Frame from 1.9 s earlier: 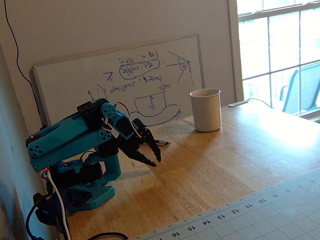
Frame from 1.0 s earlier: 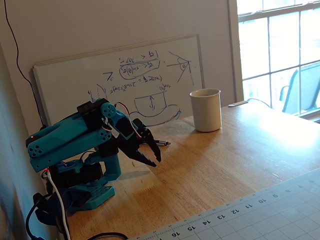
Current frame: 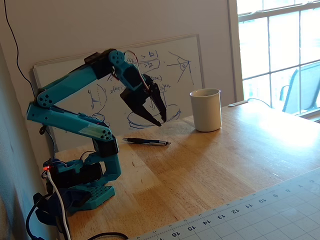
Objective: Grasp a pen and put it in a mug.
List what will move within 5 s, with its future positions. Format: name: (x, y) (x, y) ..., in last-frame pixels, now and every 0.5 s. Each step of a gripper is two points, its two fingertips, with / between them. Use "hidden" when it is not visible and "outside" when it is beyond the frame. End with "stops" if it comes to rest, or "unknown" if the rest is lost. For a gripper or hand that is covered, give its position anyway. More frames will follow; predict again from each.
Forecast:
gripper: (162, 125)/(164, 123) (158, 107)/(160, 105) (167, 107)/(169, 106) (166, 112)/(168, 112) (165, 121)/(167, 120) (163, 136)/(165, 134) (158, 135)/(162, 129) (150, 130)/(154, 126) (147, 139)/(151, 135) (148, 142)/(151, 138) (147, 146)/(151, 142)

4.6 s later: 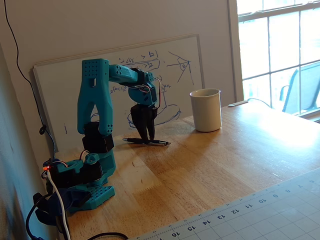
dark blue and silver pen: (146, 142) (147, 142) (147, 142) (147, 142) (148, 135) (152, 111) (160, 75) (180, 53) (194, 60) (199, 53) (201, 68)
gripper: (147, 145)/(151, 141) (147, 146)/(151, 142) (147, 146)/(151, 142) (147, 146)/(151, 143) (148, 145)/(149, 144) (154, 114)/(155, 113) (163, 78)/(163, 76) (188, 48)/(187, 47) (196, 61)/(194, 62) (202, 50)/(200, 50) (204, 64)/(202, 65)

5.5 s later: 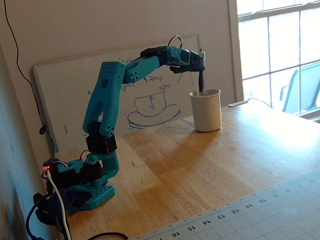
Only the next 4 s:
dark blue and silver pen: (201, 73) (210, 101) stops
gripper: (204, 69)/(202, 70) (207, 69)/(199, 71) (202, 62)/(192, 59) (186, 61)/(185, 48) (169, 86)/(171, 72) (174, 122)/(175, 118) (170, 146)/(171, 144) (156, 159)/(157, 157) (156, 165)/(158, 163)

